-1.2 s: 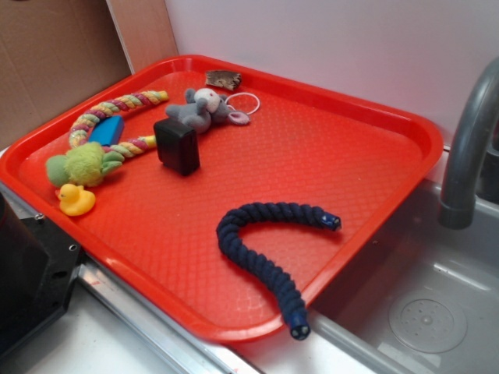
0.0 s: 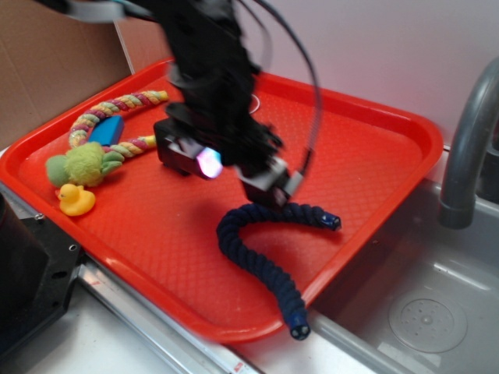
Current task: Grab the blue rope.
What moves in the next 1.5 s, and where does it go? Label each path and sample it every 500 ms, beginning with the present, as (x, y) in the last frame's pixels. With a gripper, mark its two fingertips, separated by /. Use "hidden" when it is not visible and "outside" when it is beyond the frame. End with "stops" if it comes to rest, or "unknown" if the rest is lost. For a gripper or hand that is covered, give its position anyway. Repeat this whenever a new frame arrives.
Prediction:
dark blue rope: (264, 256) (263, 258) (246, 263) (160, 174)
robot's right gripper: (210, 174)/(265, 194) (220, 213)/(265, 243) (227, 229)/(248, 246) (159, 128)/(175, 137)

